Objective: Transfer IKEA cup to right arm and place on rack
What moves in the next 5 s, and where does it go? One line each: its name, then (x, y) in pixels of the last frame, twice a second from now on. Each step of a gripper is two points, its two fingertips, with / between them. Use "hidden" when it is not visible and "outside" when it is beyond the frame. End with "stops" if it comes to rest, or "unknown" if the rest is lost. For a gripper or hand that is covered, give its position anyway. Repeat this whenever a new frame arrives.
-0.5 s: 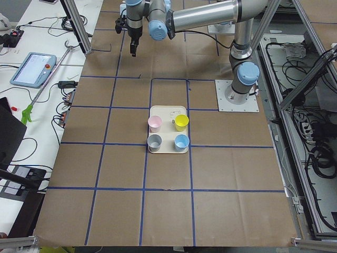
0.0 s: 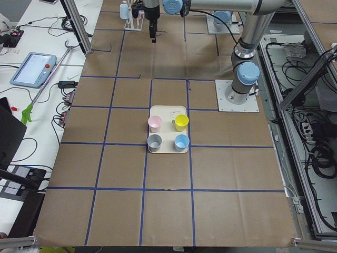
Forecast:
robot's right gripper: outside outside outside outside outside outside outside (146, 1)/outside (164, 1)/outside outside outside

